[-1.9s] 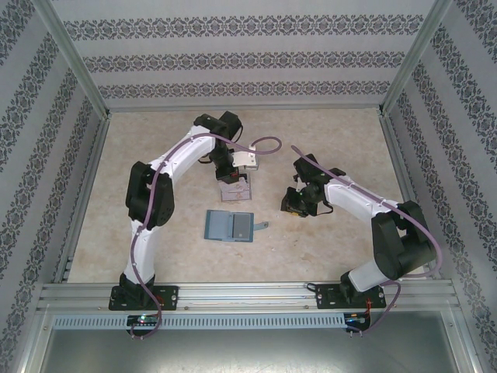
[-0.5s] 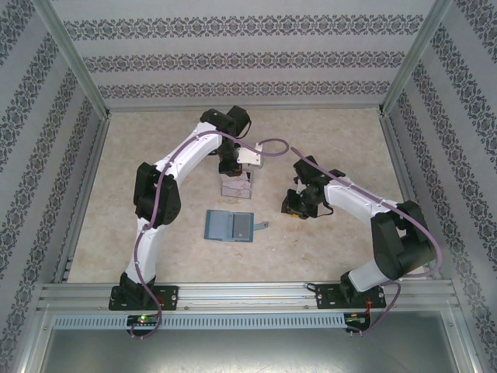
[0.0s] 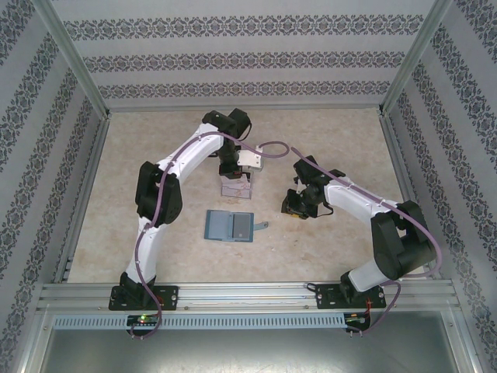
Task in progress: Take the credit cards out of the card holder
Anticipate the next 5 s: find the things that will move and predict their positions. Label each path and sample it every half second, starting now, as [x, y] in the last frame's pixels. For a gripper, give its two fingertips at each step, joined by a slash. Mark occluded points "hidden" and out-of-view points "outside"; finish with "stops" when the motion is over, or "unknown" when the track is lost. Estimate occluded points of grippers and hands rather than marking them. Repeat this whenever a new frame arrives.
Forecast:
robot's left gripper: [237, 177]/[237, 178] [237, 185]/[237, 185] [237, 187]/[237, 190] [237, 176]/[237, 181] [227, 178]/[229, 182] [220, 180]/[220, 180] [202, 168]/[202, 168] [187, 163]/[188, 163] [218, 192]/[218, 191] [242, 217]/[242, 217] [246, 223]/[248, 223]
robot's right gripper: [285, 213]/[291, 215] [285, 213]/[291, 215] [285, 213]/[291, 215] [281, 214]/[287, 215] [264, 217]/[270, 218] [256, 223]/[262, 224] [257, 225]/[263, 226] stops

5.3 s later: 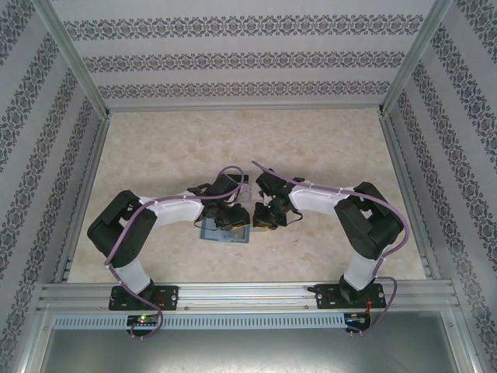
robot's left gripper: [242, 226]/[248, 224] [235, 225]/[244, 225] [234, 227]/[242, 227] [244, 230]/[246, 230] [233, 228]/[242, 229] [221, 223]/[232, 225] [216, 223]/[228, 225] [226, 228]/[229, 228] [224, 231]/[229, 232] [222, 222]/[224, 222] [214, 226]/[214, 226]

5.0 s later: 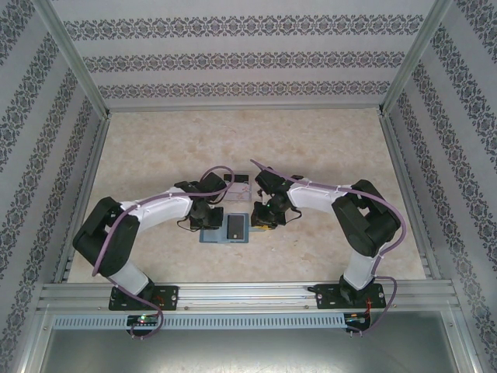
robot's left gripper: [214, 226]/[214, 226] [203, 225]/[211, 225] [198, 215]/[206, 216] [227, 215]/[229, 215] [236, 220]/[236, 220] [232, 225]/[232, 225] stops
robot's right gripper: [255, 227]/[260, 228] [255, 227]/[260, 228] [259, 227]/[264, 228] [260, 228]/[265, 228] [252, 224]/[255, 225] [247, 226]/[251, 227] [247, 226]/[251, 227] [248, 226]/[252, 227] [254, 227]/[258, 228] [248, 227]/[252, 227] [248, 225]/[250, 225]

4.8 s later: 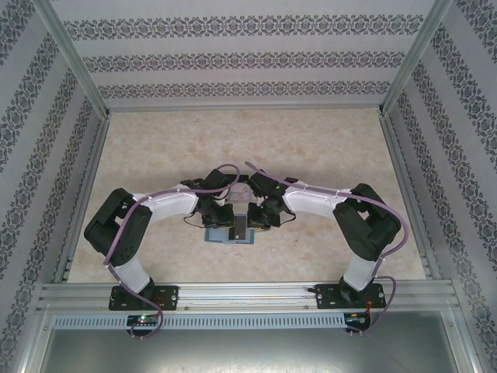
blue card holder: [231, 228] [231, 228] [231, 228] [231, 228] [231, 228] [232, 228] [233, 228] [239, 229] stops
black credit card: [238, 228] [238, 228] [237, 228] [237, 228] [237, 228] [236, 227] [232, 226] [226, 222] [223, 217] [221, 213] [221, 213]
robot's left gripper: [228, 226]/[231, 225] [228, 226]/[231, 225] [227, 225]/[232, 224] [228, 226]/[233, 225] [231, 226]/[236, 224] [234, 224]/[235, 223] [229, 222]/[230, 222] [224, 219]/[225, 219] [221, 205]/[223, 205] [224, 188]/[226, 189] [205, 211]/[210, 210]
robot's right gripper: [251, 227]/[254, 228] [245, 226]/[247, 226] [245, 227]/[247, 228] [245, 227]/[247, 228] [244, 227]/[247, 228] [244, 227]/[247, 228] [245, 226]/[249, 227] [251, 227]/[256, 228] [260, 219]/[265, 220] [273, 211]/[279, 213] [251, 217]/[256, 218]

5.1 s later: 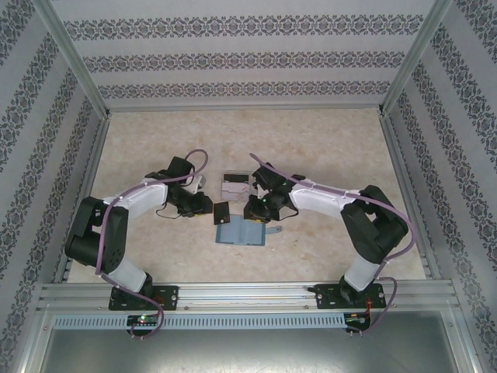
black credit card: [221, 213] [221, 213] [222, 213] [222, 213] [223, 214] [230, 191] [240, 166] [234, 168] [224, 165] [226, 166] [229, 172]
robot's left gripper: [206, 213]/[212, 212] [211, 215]/[214, 214] [213, 217]/[214, 217] [213, 217]/[214, 217] [207, 208]/[209, 207] [206, 173]/[209, 173] [213, 149]/[212, 149] [213, 154]/[210, 156] [217, 162]/[215, 163] [217, 167]/[217, 167] [224, 165]/[224, 165]
robot's right gripper: [247, 218]/[252, 219] [233, 216]/[237, 217] [227, 216]/[231, 218] [222, 216]/[226, 217] [224, 217]/[224, 218] [229, 192]/[229, 192] [244, 176]/[244, 176] [239, 176]/[239, 176] [229, 174]/[229, 174] [231, 175]/[236, 170] [277, 159]/[284, 158]

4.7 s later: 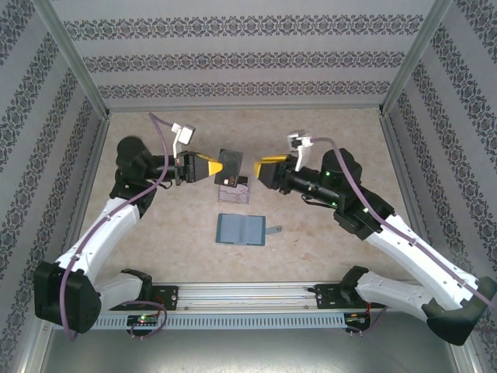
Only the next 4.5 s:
black credit card: [228, 168] [230, 176] [233, 174] [235, 173] [235, 176] [235, 179] stops
robot's left gripper: [222, 167]/[222, 167] [226, 175]/[226, 175] [230, 177]/[230, 177] [234, 169]/[234, 169] [235, 172]/[235, 172] [234, 177]/[234, 178] [233, 174]/[233, 178] [223, 162]/[227, 186] [176, 172]/[198, 185] [149, 183]/[175, 184]
robot's right gripper: [255, 165]/[262, 162] [282, 161]/[291, 161] [286, 163]/[295, 164] [290, 162]/[298, 162] [291, 161]/[299, 162] [291, 161]/[299, 162] [291, 161]/[299, 162] [288, 168]/[311, 172] [318, 166]/[344, 171] [327, 172]/[353, 175]

